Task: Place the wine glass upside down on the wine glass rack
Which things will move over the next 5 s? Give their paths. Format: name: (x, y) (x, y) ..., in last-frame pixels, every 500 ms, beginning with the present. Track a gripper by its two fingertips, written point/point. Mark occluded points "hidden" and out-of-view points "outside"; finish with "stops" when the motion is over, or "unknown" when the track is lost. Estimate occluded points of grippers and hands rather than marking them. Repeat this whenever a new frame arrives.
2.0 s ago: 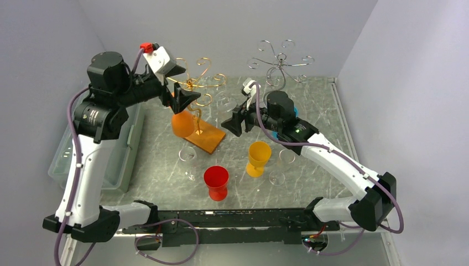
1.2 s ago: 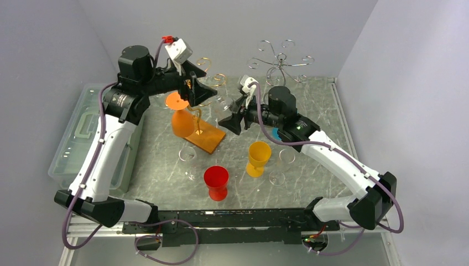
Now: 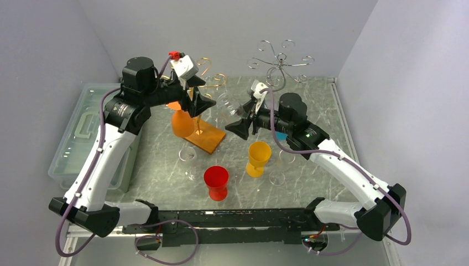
clear wine glass: (229, 107) (229, 99) (224, 98) (219, 96) (215, 97) (212, 98) (209, 99) (208, 103) (208, 106) stops
robot's left gripper: (206, 83)/(216, 102) (187, 63)/(205, 86) (167, 68)/(189, 88) (156, 69)/(180, 89) (154, 68)/(177, 88) (154, 69)/(177, 89) (156, 72)/(178, 91) (158, 74)/(179, 93) (158, 74)/(179, 93) stops
robot's right gripper: (226, 125)/(234, 111) (223, 115)/(231, 102) (216, 114)/(224, 102) (211, 113)/(219, 101) (209, 116)/(215, 104) (205, 118)/(212, 105) (204, 118)/(210, 104) (203, 120)/(208, 105) (204, 122)/(209, 106) (206, 121)/(211, 106) (206, 121)/(214, 104)

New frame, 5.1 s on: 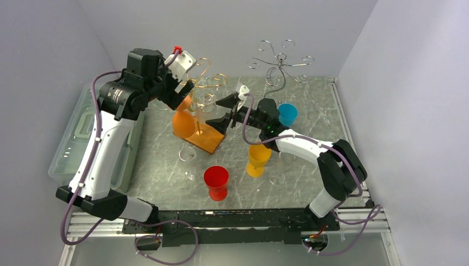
robot's left gripper: (161, 76)/(181, 95) (162, 75)/(182, 94) (175, 69)/(189, 84) (179, 71)/(190, 81) (182, 73)/(191, 83) (184, 73)/(191, 81) (185, 72)/(191, 79) (182, 73)/(190, 82) (179, 75)/(188, 86) (175, 73)/(183, 85) (180, 72)/(188, 83)
robot's right gripper: (206, 121)/(215, 103) (216, 120)/(227, 101) (230, 70)/(247, 58) (222, 72)/(229, 68) (220, 77)/(227, 74) (224, 76)/(225, 76) (226, 80)/(226, 80) (225, 79)/(230, 77) (221, 70)/(227, 68) (221, 76)/(223, 76) (223, 77)/(225, 77)

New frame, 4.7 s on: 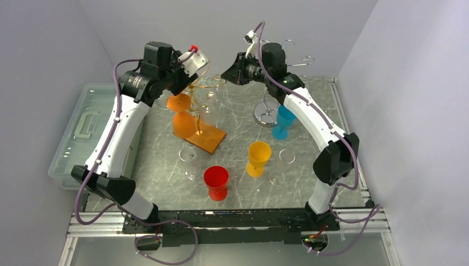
clear wine glass: (210, 109) (211, 110) (209, 113) (206, 115) (207, 115) (208, 115) (207, 115) (203, 115) (198, 115) (192, 118) (191, 117)
orange wine glass: (182, 118) (183, 116) (181, 116) (179, 118) (181, 116) (183, 114) (183, 112) (180, 109) (175, 110) (171, 110) (171, 107)
robot's left gripper: (176, 72)/(184, 83) (182, 74)/(190, 84) (183, 70)/(191, 79) (193, 79)/(199, 88) (194, 85)/(200, 94) (196, 84)/(202, 92) (195, 82)/(201, 90) (194, 82)/(200, 90) (190, 83)/(196, 91) stops
robot's right gripper: (221, 76)/(223, 76) (226, 78)/(227, 78) (228, 80)/(229, 80) (225, 81)/(227, 81) (228, 80)/(229, 80) (231, 81)/(233, 81) (232, 84)/(233, 84) (230, 87)/(231, 87) (225, 90)/(226, 90) (222, 95)/(223, 95) (221, 96)/(222, 97)

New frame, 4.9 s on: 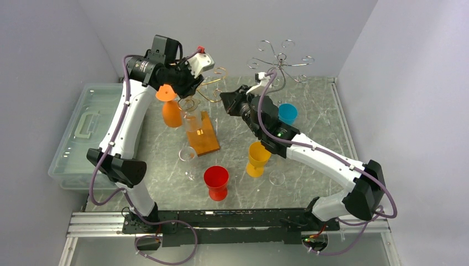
clear wine glass: (191, 118) (196, 111) (197, 111) (194, 114) (193, 115) (193, 115) (193, 115) (195, 116) (197, 117) stops
robot's left gripper: (189, 84)/(194, 92) (190, 80)/(195, 88) (190, 77)/(196, 85) (190, 81)/(195, 89) (189, 81)/(193, 90) (189, 81)/(193, 90) (189, 81)/(193, 90) (192, 81)/(197, 90) (194, 78)/(199, 89) (188, 69)/(198, 90) (187, 71)/(199, 90)
robot's right gripper: (221, 96)/(222, 96) (218, 106)/(226, 105) (229, 86)/(237, 85) (224, 76)/(231, 76) (226, 73)/(233, 73) (223, 61)/(229, 61) (220, 66)/(223, 67) (227, 69)/(227, 69) stops

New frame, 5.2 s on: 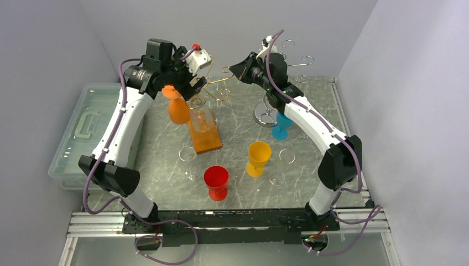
clear wine glass: (201, 117) (201, 117) (195, 113) (194, 112) stops
robot's left gripper: (186, 71)/(199, 90) (183, 71)/(198, 90) (171, 48)/(189, 63) (176, 53)/(194, 68) (195, 71)/(198, 74) (196, 74)/(199, 80) (197, 81)/(200, 86) (191, 69)/(194, 73) (195, 72)/(199, 79) stops

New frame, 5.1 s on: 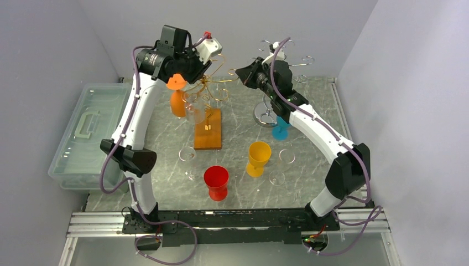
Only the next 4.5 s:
clear wine glass: (194, 109) (193, 106) (190, 104) (188, 103) stops
orange wine glass: (179, 96) (181, 94) (183, 92) (184, 89) (185, 87) stops
robot's left gripper: (198, 71)/(202, 77) (199, 70)/(203, 76) (198, 69)/(203, 75) (190, 60)/(203, 75) (179, 56)/(196, 76) (162, 75)/(183, 95) (164, 85)/(184, 104) (164, 86)/(184, 105) stops
robot's right gripper: (236, 73)/(237, 73) (238, 74)/(239, 74) (239, 80)/(239, 80) (234, 83)/(240, 84) (240, 86)/(256, 87) (252, 114)/(271, 109) (246, 150)/(257, 146) (251, 145)/(262, 142) (248, 158)/(255, 155) (247, 126)/(247, 126)

